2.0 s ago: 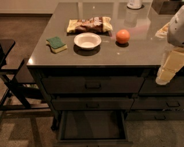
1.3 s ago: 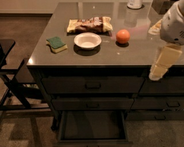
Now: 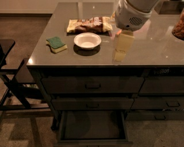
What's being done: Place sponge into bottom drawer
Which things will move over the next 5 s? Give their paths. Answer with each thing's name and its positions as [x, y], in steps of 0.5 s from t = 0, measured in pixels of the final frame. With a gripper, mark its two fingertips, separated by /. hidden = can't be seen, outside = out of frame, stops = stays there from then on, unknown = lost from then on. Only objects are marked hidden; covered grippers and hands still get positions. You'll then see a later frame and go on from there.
robot gripper with yellow fingers: [117, 63]/[108, 22] [111, 60]/[103, 20] [98, 52]/[91, 15] [93, 49]/[86, 14] [91, 48]/[85, 14] [81, 47]/[73, 15] [74, 46]/[65, 17] [72, 45]/[63, 17] [68, 45]/[57, 17] [63, 44]/[53, 17] [61, 44]/[51, 18]

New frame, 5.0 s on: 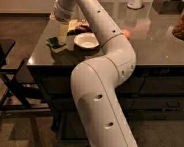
green and yellow sponge: [57, 45] [57, 45] [57, 45] [57, 45] [56, 45] [56, 44] [56, 44] [56, 44] [55, 42] [54, 40] [54, 40]
robot gripper with yellow fingers: [61, 44]/[51, 18] [59, 46]/[50, 20] [58, 48]/[50, 23] [58, 51]/[51, 27] [58, 52]/[51, 31] [57, 51]/[52, 34] [57, 50]/[52, 37] [57, 50]/[52, 37] [56, 48]/[51, 36] [55, 47]/[51, 35] [54, 47]/[50, 35]

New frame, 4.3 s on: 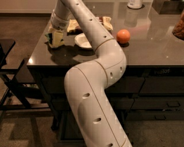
green and yellow sponge: [55, 40] [54, 40] [53, 41] [52, 42] [51, 46] [50, 53] [50, 56] [51, 60] [53, 73] [57, 85] [60, 95]
robot gripper with yellow fingers: [55, 47]/[51, 34] [54, 47]/[50, 35] [54, 48]/[50, 36] [53, 50]/[49, 37] [51, 54]/[48, 41] [49, 62]/[47, 48] [49, 64]/[47, 51] [49, 69]/[47, 55] [49, 83]/[49, 69] [52, 95]/[52, 81] [54, 105]/[54, 92]

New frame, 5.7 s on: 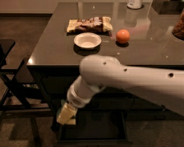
green and yellow sponge: [66, 113] [70, 119] [73, 125] [77, 128] [81, 131] [82, 131] [87, 132] [89, 130] [89, 129] [93, 127] [94, 126]
robot gripper with yellow fingers: [60, 122]/[61, 111] [64, 127]/[65, 117] [66, 132]/[68, 123] [70, 134]/[72, 125] [74, 135]/[76, 128] [76, 135]/[77, 128] [80, 133]/[82, 128] [82, 131]/[84, 127] [83, 129]/[84, 125] [87, 126]/[88, 123] [88, 125]/[89, 122]

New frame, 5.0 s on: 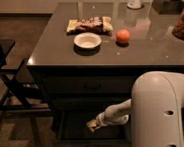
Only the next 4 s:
green and yellow sponge: [94, 126] [95, 127] [97, 127] [98, 128] [98, 128] [96, 128] [93, 128] stops
robot gripper with yellow fingers: [88, 125]/[89, 122] [89, 126]/[91, 123] [91, 127]/[93, 123] [92, 127]/[93, 124] [92, 128]/[93, 124] [90, 127]/[92, 124] [88, 127]/[90, 123] [88, 127]/[90, 123] [88, 128]/[90, 121]

